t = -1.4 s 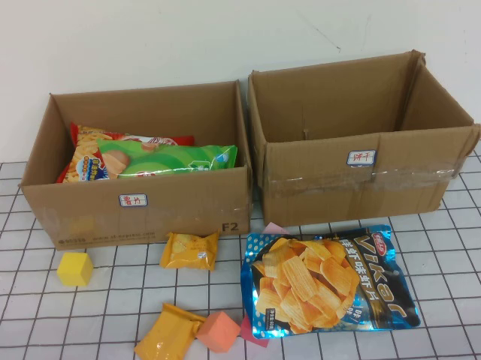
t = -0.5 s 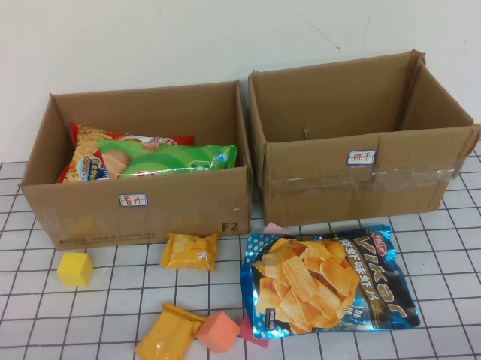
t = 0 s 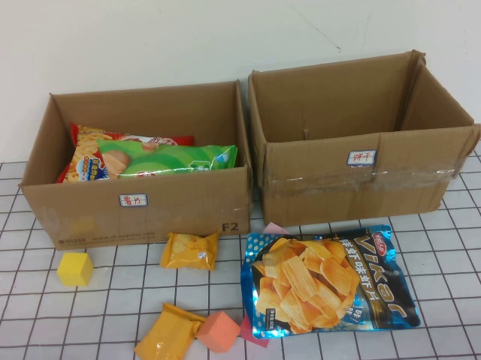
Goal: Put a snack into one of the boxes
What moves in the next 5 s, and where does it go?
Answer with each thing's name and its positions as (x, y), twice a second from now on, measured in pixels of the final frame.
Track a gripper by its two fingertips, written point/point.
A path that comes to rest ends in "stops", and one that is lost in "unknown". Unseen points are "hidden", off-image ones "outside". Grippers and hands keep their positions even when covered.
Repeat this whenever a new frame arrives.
blue shrimp chip bag: (329, 281) (329, 281) (329, 281) (329, 281) (329, 281) (329, 281) (329, 281) (329, 281) (327, 282) (320, 284) (318, 284)
robot's right gripper: outside outside outside outside outside (385, 235)/(410, 239) (384, 213)/(413, 210) (382, 224)/(409, 215) (381, 242)/(400, 239) (370, 249)/(382, 242) (362, 247)/(374, 242)

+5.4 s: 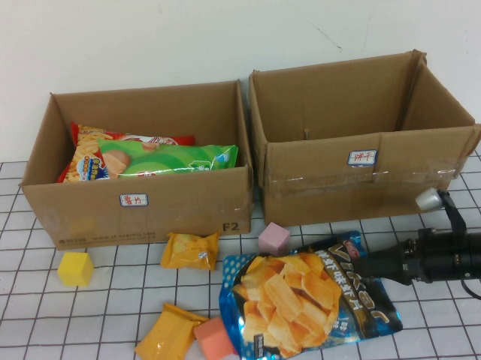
blue shrimp chip bag: (307, 299) (295, 312) (295, 314) stops
orange cube: (214, 339) (212, 349) stops
robot's left gripper: outside outside outside (4, 338)/(4, 338) (9, 337)/(9, 337) (12, 339)/(12, 339) (13, 339)/(13, 339) (64, 344)/(64, 344) (126, 313)/(141, 296) (154, 303)/(174, 281) (161, 262)/(186, 251)
robot's right gripper: (357, 252)/(363, 249) (355, 245)/(355, 244) (370, 241)/(370, 241) (367, 231)/(367, 231) (358, 218)/(358, 218) (374, 254)/(379, 250) (352, 320)/(361, 320) (364, 309)/(376, 308) (374, 266)/(376, 264) (456, 255)/(456, 255) outside

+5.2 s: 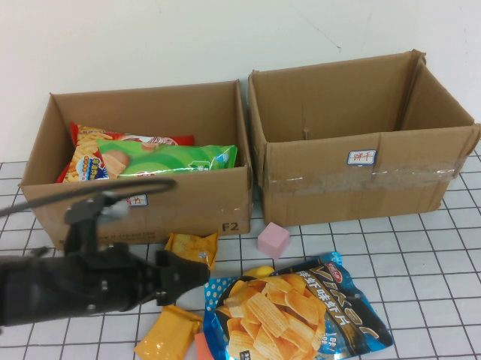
blue shrimp chip bag: (295, 317) (295, 317) (295, 319) (327, 330) (339, 257) (207, 100) (180, 90) (162, 120) (159, 124) (151, 126) (126, 129)
robot's left gripper: (180, 266)/(209, 261) (201, 293)/(230, 288) (230, 308)/(246, 304) (256, 312)/(260, 311) (263, 242)/(266, 241) (133, 72)/(138, 69) (132, 86)/(137, 84) (97, 102)/(128, 98) (125, 91)/(132, 88) (152, 159)/(152, 159) (113, 100)/(113, 100)

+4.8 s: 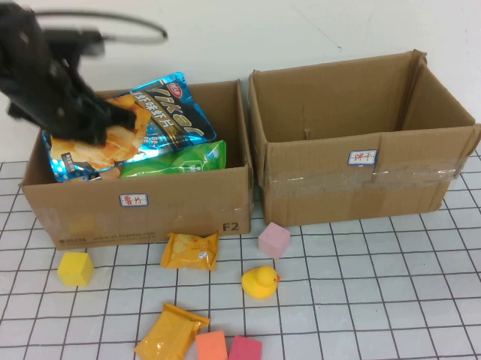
plain yellow snack packet: (170, 336) (170, 336) (170, 336) (170, 336) (173, 338) (175, 337) (207, 228) (265, 100) (288, 103) hidden hidden
robot's left gripper: (107, 127)/(107, 127) (148, 211)/(148, 211) (148, 302)/(184, 319) (150, 315)/(187, 330) (158, 323)/(195, 336) (161, 333)/(189, 343) (189, 222)/(218, 232) (253, 95)/(281, 102) (268, 90)/(301, 100) (264, 24)/(275, 28) (191, 50)/(191, 50)
robot's right gripper: outside outside outside outside outside outside outside (473, 229)/(473, 229) (458, 244)/(458, 244) (457, 249)/(457, 249) (456, 253)/(456, 253)

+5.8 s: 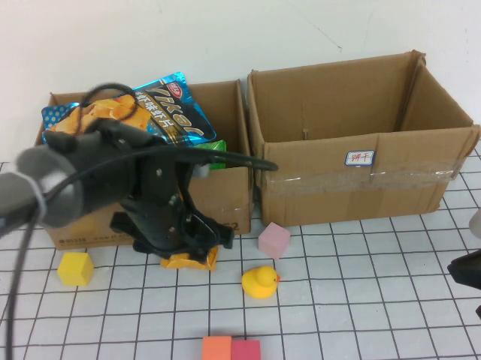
robot's left gripper: (176, 243)/(207, 246) (170, 239)/(218, 242) (176, 232)/(221, 236) (168, 237)/(214, 238) (178, 236)/(218, 238) (179, 203)/(221, 207) (201, 215)/(244, 227) (183, 251)/(227, 259) (167, 252)/(208, 246) (172, 249)/(212, 252) (177, 252)/(215, 255)

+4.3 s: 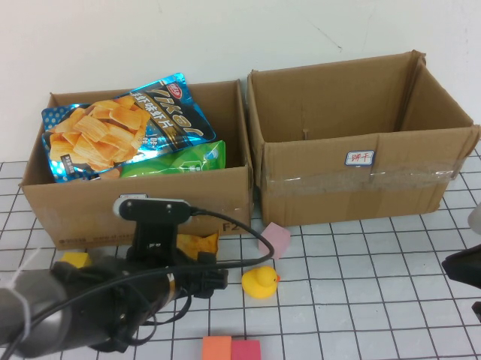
printed yellow snack packet: (190, 250) (190, 250) (190, 242) (194, 248) (196, 248) (198, 247) (200, 244) (201, 242) hidden (210, 245) (206, 242)
robot's left gripper: (167, 252)/(207, 254) (177, 248)/(216, 252) (181, 257)/(210, 259) (199, 248)/(206, 248) (189, 240)/(225, 242) (182, 243)/(227, 247) (192, 245)/(216, 248) (205, 227)/(219, 227) (209, 234)/(244, 236) (194, 239)/(241, 242) (195, 243)/(237, 248)

